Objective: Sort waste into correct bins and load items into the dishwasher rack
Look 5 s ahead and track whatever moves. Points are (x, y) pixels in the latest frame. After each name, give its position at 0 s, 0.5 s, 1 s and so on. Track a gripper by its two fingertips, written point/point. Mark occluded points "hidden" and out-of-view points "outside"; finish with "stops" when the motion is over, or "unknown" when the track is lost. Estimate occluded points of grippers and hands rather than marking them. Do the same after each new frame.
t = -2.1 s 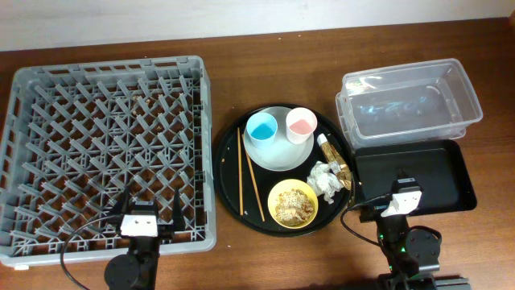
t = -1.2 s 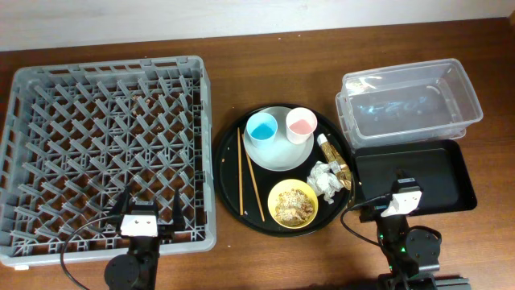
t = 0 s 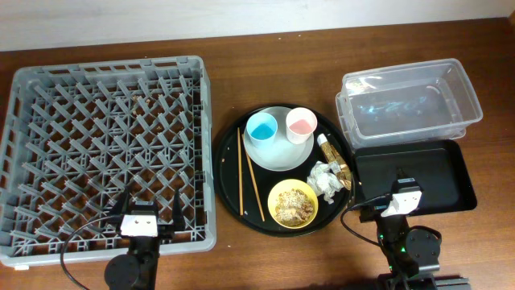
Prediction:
yellow bowl: (293, 204) (293, 204) (293, 204) (294, 202) (315, 174) (396, 162) (402, 161) (408, 160) (408, 162) (410, 162) (407, 171)
food scraps: (294, 207) (294, 207) (294, 207) (295, 205) (316, 177) (402, 166) (402, 176) (402, 186) (402, 191) stops
robot's right gripper: (354, 174)/(395, 168) (355, 173)/(397, 165) (329, 174)/(343, 170) (262, 212)/(273, 207) (268, 192)/(268, 192) (382, 153)/(382, 153) (411, 150)/(411, 150) (423, 146)/(423, 146) (424, 149)/(424, 150) (433, 144)/(432, 145) (387, 169)/(397, 174)

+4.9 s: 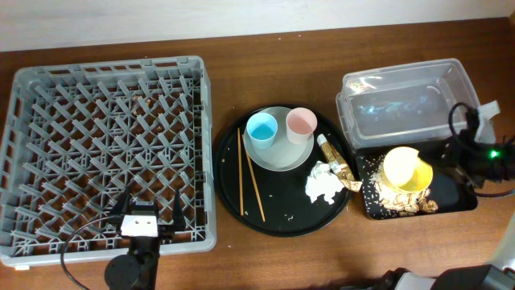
yellow bowl: (407, 170) (406, 173) (411, 186) (422, 169) (394, 180) (292, 193) (285, 197) stops
crumpled white napkin: (324, 181) (324, 181) (324, 181) (324, 181) (324, 181) hidden (324, 181) (333, 188) (367, 129) hidden hidden
gold wrapper: (337, 164) (337, 164) (337, 164) (337, 164) (337, 164) (337, 164) (337, 164) (340, 170) (382, 125) hidden hidden
robot's right gripper: (419, 154)/(420, 156) (382, 163)/(396, 166) (386, 178)/(386, 178) (424, 143)/(424, 143) (417, 156)/(417, 156) (269, 207)/(270, 206) (316, 177)/(354, 169) (330, 181)/(339, 178) (394, 99)/(398, 101) (361, 120)/(404, 124) (312, 147)/(352, 137)

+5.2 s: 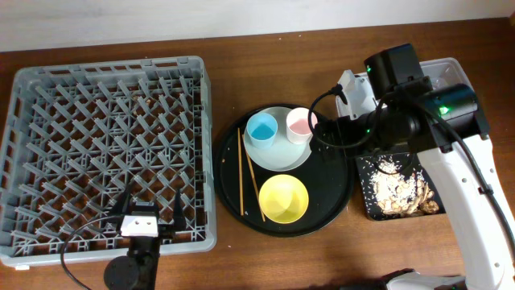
wooden chopstick: (240, 172) (240, 172) (240, 172) (240, 172) (241, 164) (201, 151) (193, 154) stops
wooden chopstick: (253, 178) (253, 178) (253, 178) (253, 178) (253, 178) (253, 178) (253, 178) (253, 178) (252, 178) (239, 170) (200, 141)
blue cup: (262, 130) (262, 130) (262, 130) (262, 130) (275, 135) (269, 136) (267, 136) (268, 136) (266, 136) (263, 135) (267, 135)
robot's left gripper: (131, 187)/(176, 188) (169, 157)/(206, 164) (230, 165)/(241, 166) (236, 169)/(245, 170) (241, 170)/(241, 170) (191, 144)/(191, 144) (186, 146)/(202, 146) (251, 173)/(266, 173) (249, 176)/(253, 176) (247, 178)/(247, 178) (184, 142)/(184, 142)

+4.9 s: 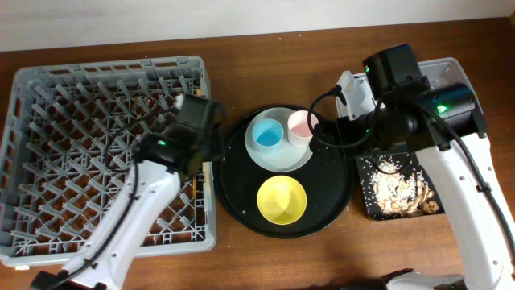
wooden chopstick: (202, 135) (194, 156) (192, 161) stops
blue cup: (267, 135) (267, 135) (267, 135) (267, 135) (267, 135) hidden hidden hidden (171, 94) (175, 106) (176, 105)
robot's left gripper: (202, 142)/(202, 142) (192, 152)/(194, 152) (190, 140)/(202, 139) (237, 124)/(248, 126) (259, 125)/(270, 128) (280, 135)/(288, 138) (273, 142)/(280, 145) (270, 135)/(270, 135) (174, 89)/(174, 89) (168, 99)/(168, 99) (163, 95)/(163, 95)

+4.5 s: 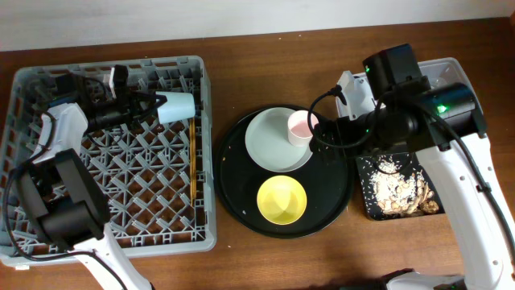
blue cup: (175, 107) (176, 105) (176, 103) (174, 101) (168, 107) (163, 117) stops
pink cup: (303, 128) (303, 128) (303, 128) (303, 128) (303, 128) (303, 128) hidden (296, 125) (231, 138) (167, 151) (180, 145)
robot's left gripper: (167, 99)/(167, 99) (166, 94)/(166, 94) (171, 100)/(171, 100) (173, 99)/(173, 99) (161, 130)/(163, 123) (202, 91)/(217, 93) (318, 124)/(331, 134) (310, 128)/(310, 128) (190, 120)/(190, 120) (155, 145)/(155, 145) (165, 142)/(165, 142)

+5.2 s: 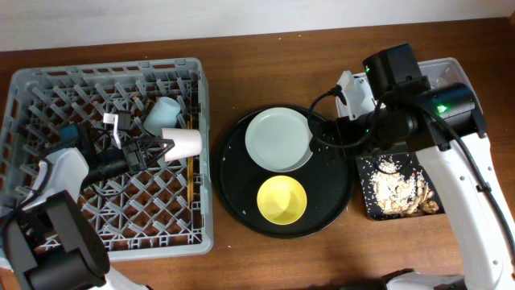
yellow bowl: (282, 200) (282, 200) (282, 200) (282, 200) (282, 200) (282, 200) (228, 167) (202, 181) (176, 194) (150, 207) (149, 207)
pink cup: (181, 144) (160, 147) (155, 161) hidden (152, 165) stops
robot's left gripper: (174, 143)/(174, 143) (157, 159)/(165, 147) (181, 140)/(181, 140) (165, 144)/(166, 144) (282, 201)/(299, 211) (293, 206)/(303, 212) (250, 177)/(250, 177) (208, 174)/(208, 174) (172, 178)/(172, 178) (120, 187)/(121, 184) (138, 150)/(158, 146)
robot's right gripper: (312, 148)/(351, 138) (312, 148)/(351, 138) (312, 148)/(351, 138) (312, 148)/(351, 138) (312, 148)/(351, 138) (312, 148)/(351, 138) (314, 141)/(354, 132) (379, 123)/(422, 131) stops

